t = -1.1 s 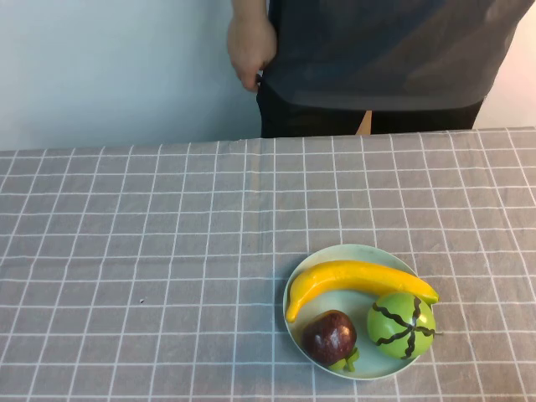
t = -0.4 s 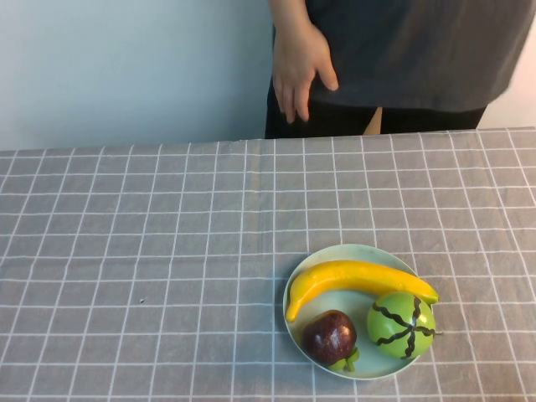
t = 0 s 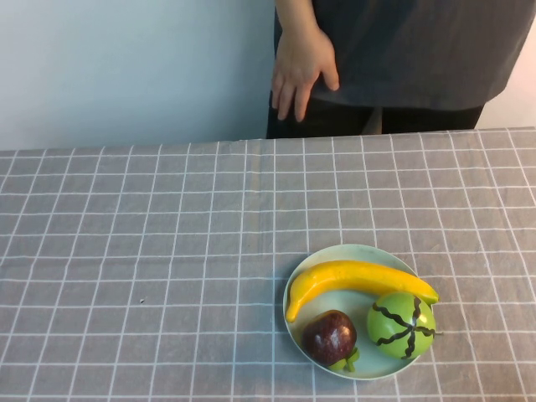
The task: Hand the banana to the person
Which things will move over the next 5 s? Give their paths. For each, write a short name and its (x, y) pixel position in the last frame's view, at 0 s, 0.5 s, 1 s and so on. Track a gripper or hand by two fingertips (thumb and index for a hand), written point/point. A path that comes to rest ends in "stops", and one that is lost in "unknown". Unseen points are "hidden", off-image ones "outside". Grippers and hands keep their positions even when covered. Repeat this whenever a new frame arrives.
yellow banana: (356, 279) (356, 279) (356, 279) (356, 279) (356, 279) (356, 279) (356, 279) (356, 279) (357, 278) (367, 257) (382, 222)
black robot gripper: outside outside outside outside (434, 267)/(443, 222) (367, 295)/(368, 247) (352, 296)/(354, 250) (347, 298)/(350, 253) (354, 294)/(355, 260) (363, 270)/(365, 240) (375, 236)/(380, 201)
human hand on the left: (334, 88)/(299, 120) (321, 95)/(286, 123) (321, 95)/(287, 122) (318, 95)/(286, 122) (317, 96)/(287, 122) (322, 97)/(292, 123) (314, 96)/(286, 121) (315, 97)/(286, 122) (319, 98)/(290, 123) (278, 123)/(269, 160) (207, 164)/(232, 221)
human hand on the right: outside outside outside outside outside (500, 75)/(508, 96) (499, 83)/(502, 96) (488, 91)/(489, 109) (498, 88)/(500, 104) outside outside

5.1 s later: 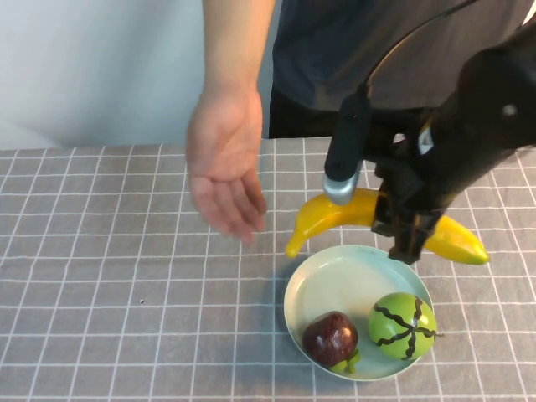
yellow banana: (385, 215) (448, 184) (325, 159) (281, 155) (286, 163) (281, 160) (285, 157) (281, 158) (282, 162) (278, 160) (267, 146)
black robot gripper: (378, 229)/(384, 193) (451, 203)/(460, 164) (314, 173)/(320, 135) (261, 169)/(266, 124) (267, 177)/(273, 120) (321, 183)/(328, 113) (513, 238)/(500, 157) (522, 244)/(515, 168) outside outside outside
human hand on the left: (193, 172)/(224, 233) (209, 183)/(258, 250) (214, 182)/(264, 249) (217, 168)/(265, 227) (220, 152)/(260, 200) (222, 159)/(253, 198) (242, 158)/(260, 195) (254, 158)/(252, 198) (267, 162)/(253, 201) (262, 161)/(251, 200) (251, 152)/(243, 186)
human hand on the right: outside (513, 65)/(517, 85) outside outside outside outside outside (499, 82)/(501, 98) (501, 83)/(502, 98) (495, 87)/(496, 101) (479, 96)/(481, 108)

